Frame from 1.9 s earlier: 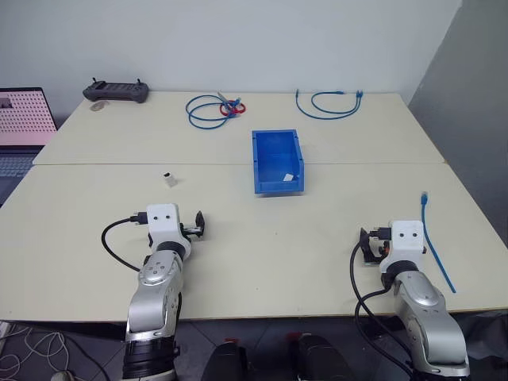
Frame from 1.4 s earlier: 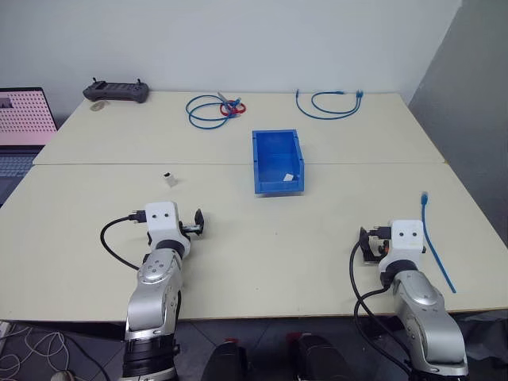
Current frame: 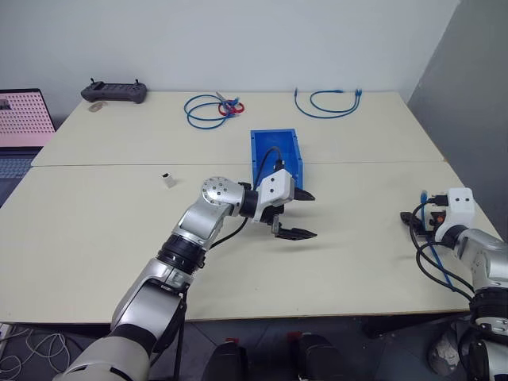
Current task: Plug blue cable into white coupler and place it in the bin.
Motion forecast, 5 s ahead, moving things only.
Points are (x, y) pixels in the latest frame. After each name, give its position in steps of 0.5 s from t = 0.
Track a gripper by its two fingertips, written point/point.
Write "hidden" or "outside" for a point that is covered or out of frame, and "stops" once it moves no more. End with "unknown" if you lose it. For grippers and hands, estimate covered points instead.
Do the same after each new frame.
short blue network cable: (432, 244) (429, 237) (383, 242) (326, 249) (279, 255) (279, 256) (280, 256) (280, 256) (316, 195) (320, 194) (321, 194)
left gripper: (315, 198)/(317, 235) (313, 198)/(315, 234) (274, 215)/(284, 247) (226, 236)/(246, 263) (192, 244)/(217, 269) (208, 249)/(224, 268) (223, 254)/(230, 267) (235, 257)/(236, 265) (274, 219)/(275, 222) (277, 223)/(278, 226) (278, 221)/(279, 225)
right gripper: (400, 214)/(435, 201) (408, 215)/(418, 210) (369, 234)/(370, 221) (317, 257)/(316, 233) (279, 275)/(276, 240) (291, 273)/(293, 239) (303, 271)/(310, 237) (312, 271)/(323, 238) (287, 226)/(298, 214) (275, 218)/(280, 214) (276, 217)/(279, 214)

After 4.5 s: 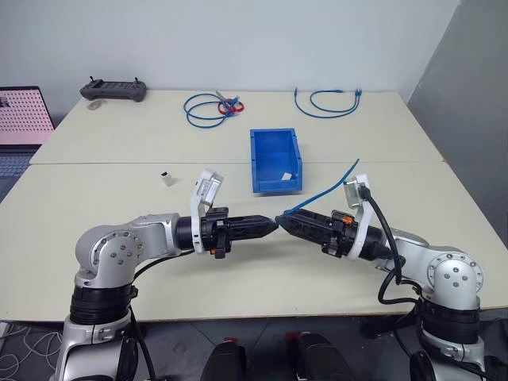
short blue network cable: (320, 194) (321, 194) (327, 192) (335, 184) (340, 174) (343, 176) (345, 176) (338, 167) (312, 177) (307, 182) (301, 186)
white coupler: (170, 180) (170, 180) (170, 180) (170, 180) (170, 180) hidden hidden (264, 240) (284, 247) stops
left gripper: (277, 223)/(278, 226) (278, 221)/(279, 225) (263, 238)/(270, 252) (207, 225)/(233, 235) (160, 193)/(193, 188) (164, 180)/(185, 176) (183, 173)/(195, 172) (264, 237)/(268, 248) (285, 246)/(287, 257) stops
right gripper: (275, 218)/(280, 214) (276, 217)/(279, 214) (284, 217)/(287, 214) (293, 210)/(295, 206) (298, 201)/(301, 198) (301, 203)/(303, 200) (302, 203)/(305, 199) (296, 203)/(298, 199) (285, 236)/(287, 230) (283, 241)/(285, 234) (282, 246)/(284, 239)

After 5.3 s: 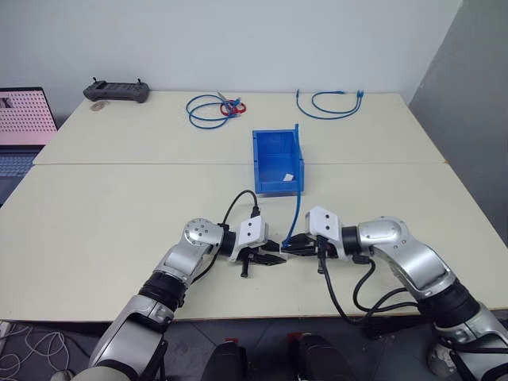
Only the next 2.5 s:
short blue network cable: (298, 189) (289, 192) (286, 195) stops

